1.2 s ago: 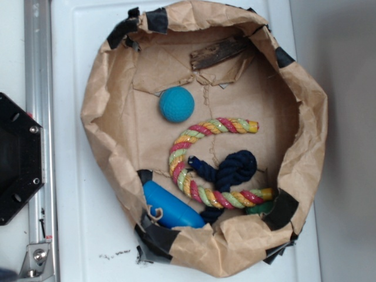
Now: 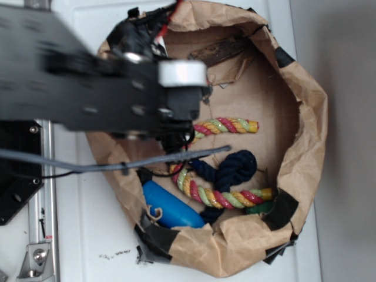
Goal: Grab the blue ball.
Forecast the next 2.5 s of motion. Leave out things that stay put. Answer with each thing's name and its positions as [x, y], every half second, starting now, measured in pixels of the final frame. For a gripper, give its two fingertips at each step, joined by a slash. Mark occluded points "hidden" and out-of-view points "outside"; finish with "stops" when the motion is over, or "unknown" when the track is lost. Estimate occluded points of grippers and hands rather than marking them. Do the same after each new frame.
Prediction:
robot's right gripper: [159, 56]/[182, 115] [175, 62]/[159, 113] [197, 61]/[169, 95] [194, 63]/[176, 88] [185, 76]/[170, 99] [199, 94]/[186, 122]

